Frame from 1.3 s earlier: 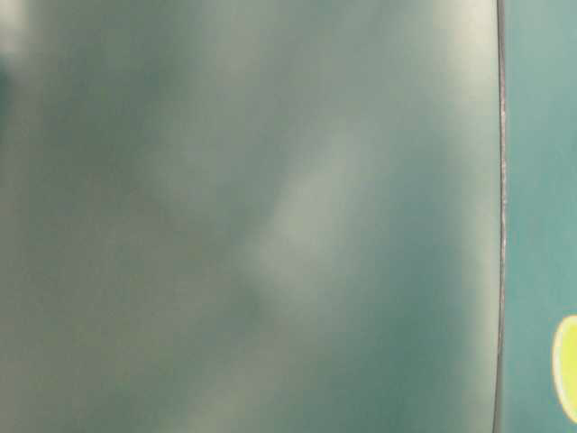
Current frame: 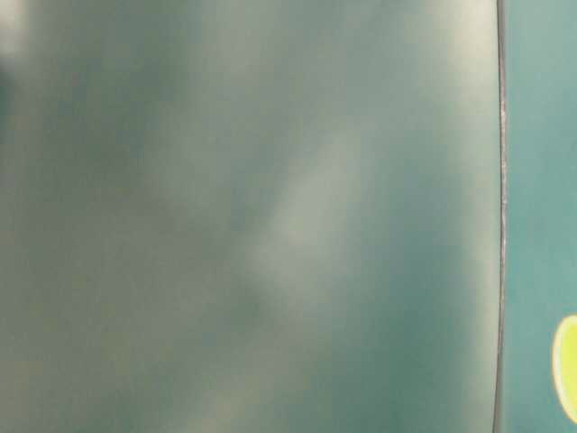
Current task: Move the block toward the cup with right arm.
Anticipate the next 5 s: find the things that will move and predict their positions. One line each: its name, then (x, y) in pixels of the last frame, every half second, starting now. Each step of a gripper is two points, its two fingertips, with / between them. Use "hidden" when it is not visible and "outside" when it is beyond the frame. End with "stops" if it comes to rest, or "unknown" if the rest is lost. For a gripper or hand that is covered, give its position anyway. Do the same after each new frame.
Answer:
orange block: hidden hidden hidden hidden hidden hidden hidden (495, 118) (407, 266) (384, 353) (390, 373)
black robot gripper: outside outside outside outside outside outside outside (506, 142)/(511, 124) (414, 297)/(423, 278) (392, 385)/(400, 366) (398, 408)/(406, 387)

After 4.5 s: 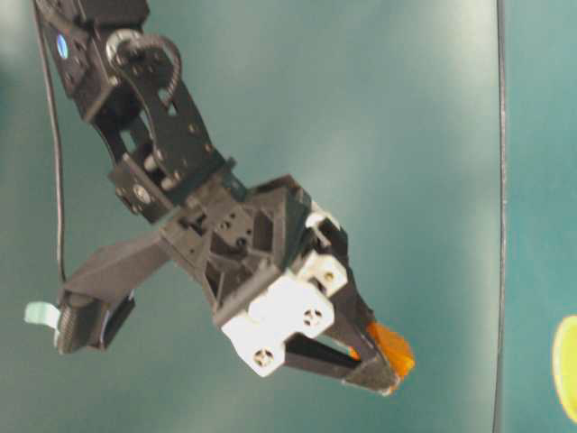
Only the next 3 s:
orange block: (384, 354) (390, 373) stops
black robot gripper: (392, 385)/(400, 366) (398, 408)/(406, 387) stops

